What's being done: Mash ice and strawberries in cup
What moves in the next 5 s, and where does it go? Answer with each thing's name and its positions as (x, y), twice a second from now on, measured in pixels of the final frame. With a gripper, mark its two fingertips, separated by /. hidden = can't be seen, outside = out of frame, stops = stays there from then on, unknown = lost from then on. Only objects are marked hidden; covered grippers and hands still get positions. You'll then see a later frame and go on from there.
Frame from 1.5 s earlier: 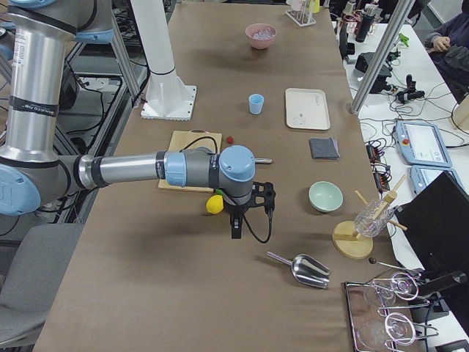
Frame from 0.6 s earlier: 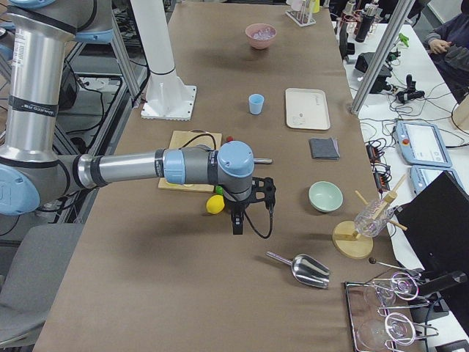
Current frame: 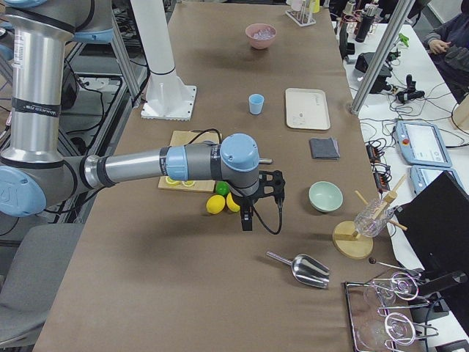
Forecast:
robot's left gripper: outside outside outside outside (269, 7)/(264, 13) (264, 20)/(260, 26) (262, 26)/(258, 32) (261, 29)/(256, 36) (260, 31)/(254, 38) stops

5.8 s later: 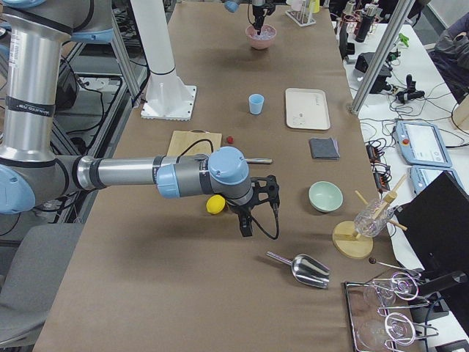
clear ice cube: (259, 35) (260, 35) (260, 35) (261, 34) (262, 34) (262, 33) (267, 28) (265, 43) (263, 60) (260, 76) (257, 87)
robot's left gripper: (258, 35)/(258, 35) (259, 34)/(258, 35) (261, 31)/(257, 36) (262, 31)/(257, 37) (262, 33)/(258, 36) (262, 32)/(260, 35) (266, 29)/(264, 31) (273, 32)/(271, 34) (269, 54)/(268, 55) (258, 76)/(257, 77) (255, 89)/(254, 90)

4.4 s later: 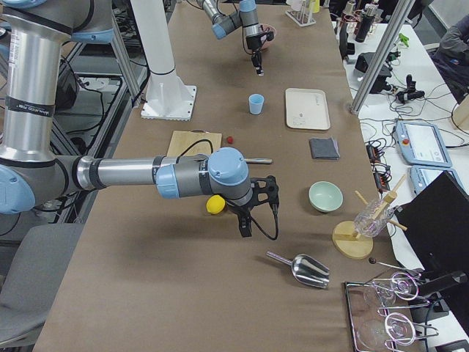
clear ice cube: (261, 74) (258, 85) (257, 91) (256, 95) hidden hidden hidden hidden hidden hidden hidden
robot's left gripper: (260, 73)/(259, 75) (256, 87)/(254, 88) (255, 93)/(254, 95) (254, 93)/(252, 96) (256, 86)/(252, 92) (262, 63)/(256, 70) (270, 42)/(262, 49) (270, 26)/(261, 33) (263, 25)/(255, 32) (260, 27)/(254, 33) (258, 31)/(253, 37)

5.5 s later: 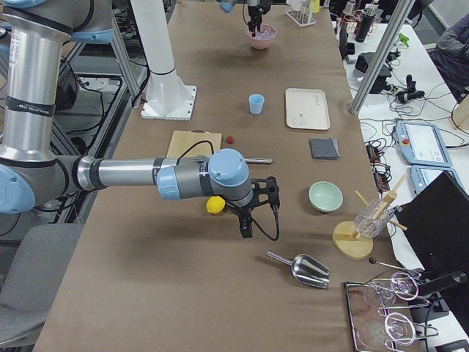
clear ice cube: (256, 36) (256, 36) (256, 36) (256, 36) (261, 35) (267, 33) (265, 50) (262, 73) (259, 89) hidden hidden
robot's left gripper: (258, 32)/(253, 37) (257, 33)/(252, 38) (257, 34)/(252, 38) (256, 36)/(254, 38) (256, 35)/(254, 37) (264, 32)/(262, 34) (270, 44)/(268, 45) (262, 76)/(261, 77) (256, 92)/(255, 93) (253, 95)/(252, 96) (253, 94)/(252, 95)

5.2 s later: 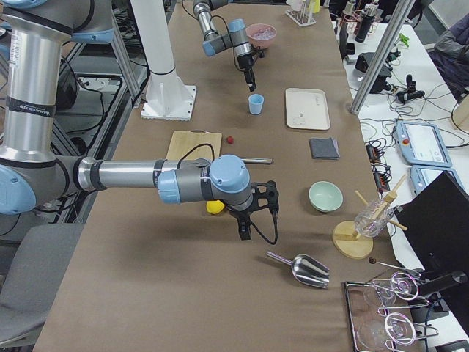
robot's left gripper: (253, 91)/(251, 94) (256, 77)/(252, 82) (262, 51)/(256, 58) (267, 31)/(260, 38) (270, 30)/(262, 36) (271, 31)/(263, 38) (271, 31)/(263, 38) (268, 33)/(261, 39) stops

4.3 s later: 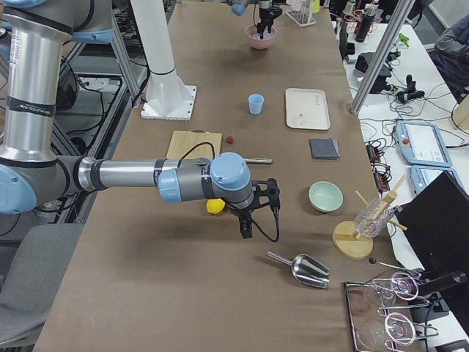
clear ice cube: (265, 37) (265, 37) (265, 37) (265, 37) (266, 37) (269, 37) (271, 37) (271, 44) (265, 61) (259, 78) (256, 89)
robot's left gripper: (268, 34)/(260, 40) (267, 35)/(260, 40) (267, 36)/(261, 41) (266, 38)/(262, 40) (267, 36)/(263, 39) (270, 31)/(267, 33) (274, 33)/(271, 35) (271, 48)/(269, 49) (264, 69)/(262, 71) (256, 83)/(255, 85) (255, 94)/(254, 95)

